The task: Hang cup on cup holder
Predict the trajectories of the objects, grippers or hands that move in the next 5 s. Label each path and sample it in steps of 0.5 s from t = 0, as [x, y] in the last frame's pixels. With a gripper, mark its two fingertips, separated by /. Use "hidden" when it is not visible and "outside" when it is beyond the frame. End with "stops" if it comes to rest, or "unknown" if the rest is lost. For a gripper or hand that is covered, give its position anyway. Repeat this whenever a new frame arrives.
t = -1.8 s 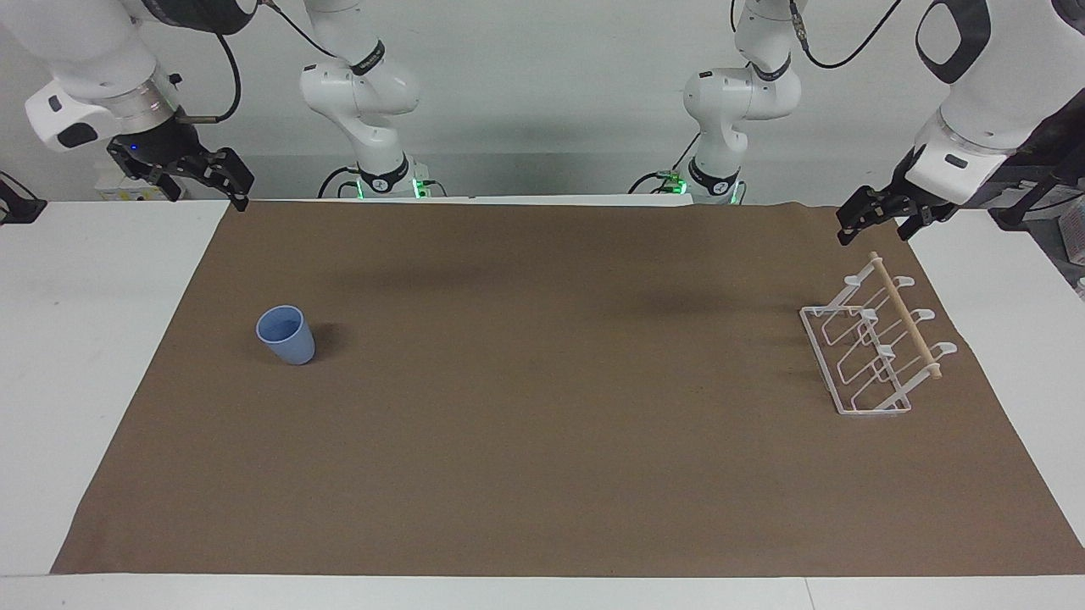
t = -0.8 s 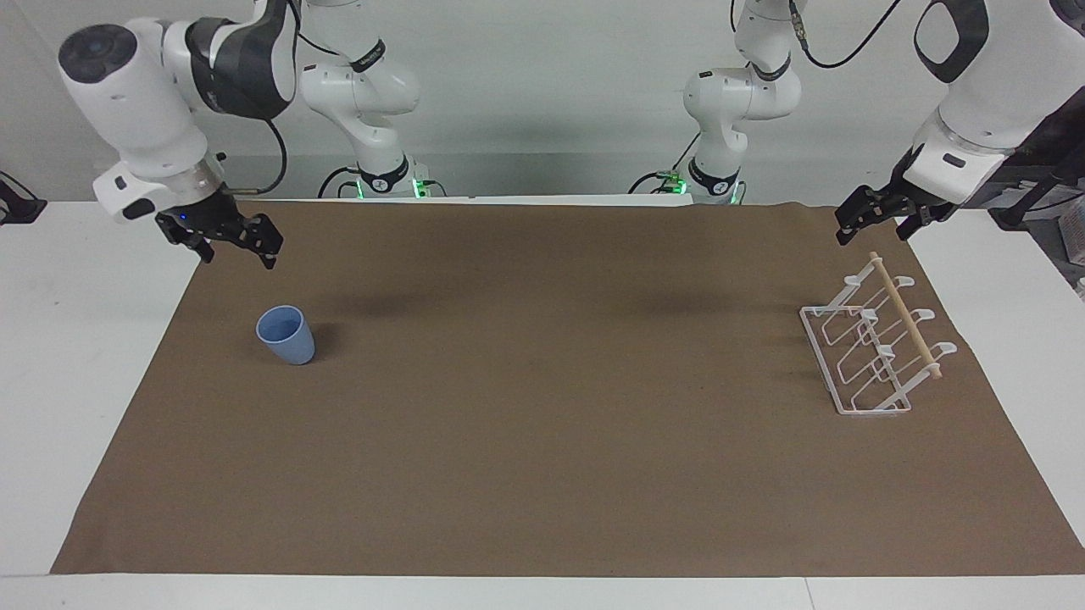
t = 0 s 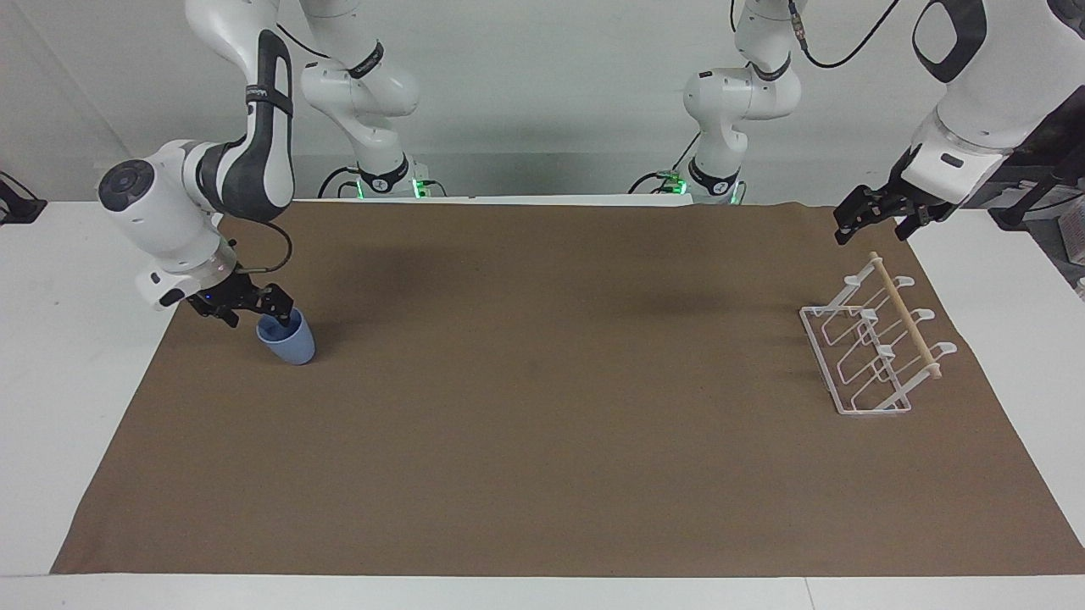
blue plastic cup: [287, 336] [287, 336] [300, 325] [409, 281] [535, 253] [592, 265] [601, 269] [613, 268] [613, 269] [611, 269] [625, 272]
robot's left gripper: [843, 237]/[900, 233] [843, 237]/[900, 233] [843, 237]/[900, 233] [840, 238]/[896, 232] [778, 252]/[813, 231] [713, 254]/[721, 216] [667, 263]/[661, 222] [635, 287]/[622, 245] [623, 300]/[611, 258] [618, 300]/[608, 265] [627, 299]/[617, 265]
robot's right gripper: [242, 326]/[289, 325] [264, 335]/[285, 333] [281, 328]/[283, 327] [391, 287]/[393, 287] [522, 256]/[524, 256] [577, 267]/[578, 267] [586, 268]/[588, 268] [602, 265]/[603, 265] [601, 266]/[602, 266] [598, 270]/[599, 270] [547, 271]/[567, 266]

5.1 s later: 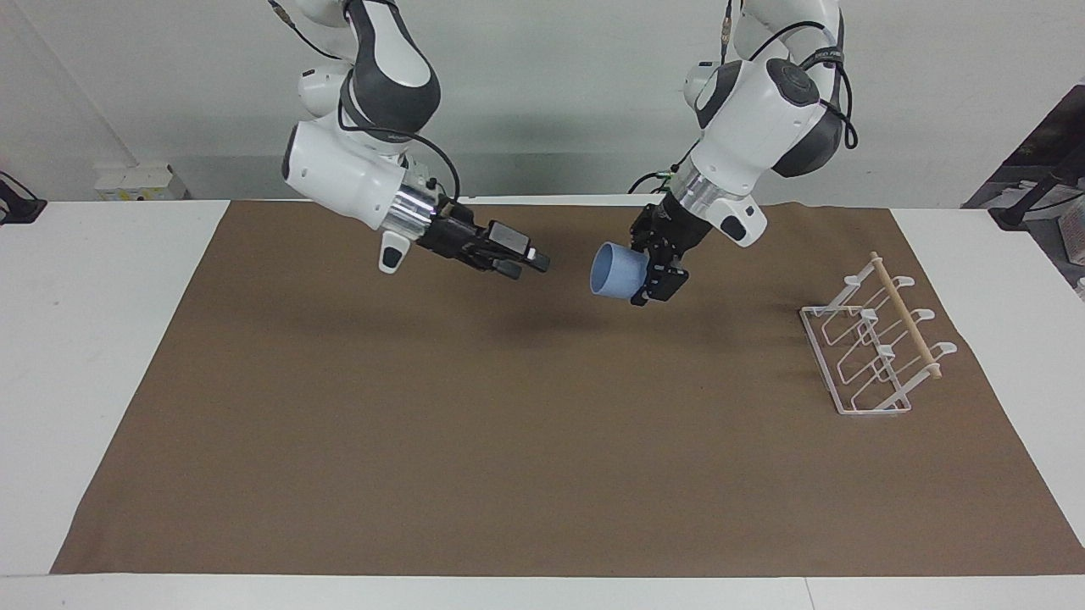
blue plastic cup: [627, 273] [770, 293] [882, 308] [922, 317] [910, 334] [919, 339] [913, 346] [886, 361] [868, 366] stops
robot's left gripper: [637, 301]/[628, 267] [785, 323]/[772, 289] [931, 323]/[916, 285] [944, 337]/[935, 297] [930, 352]/[921, 313] [939, 356]/[929, 317] [940, 362]/[931, 323] [912, 375]/[906, 337] [922, 365]/[912, 316] [933, 337]/[936, 282] [891, 301]/[923, 258]
robot's right gripper: [526, 273]/[551, 266] [375, 297]/[417, 295] [225, 222]/[281, 233] [207, 199]/[268, 206] [212, 200]/[272, 206] stops

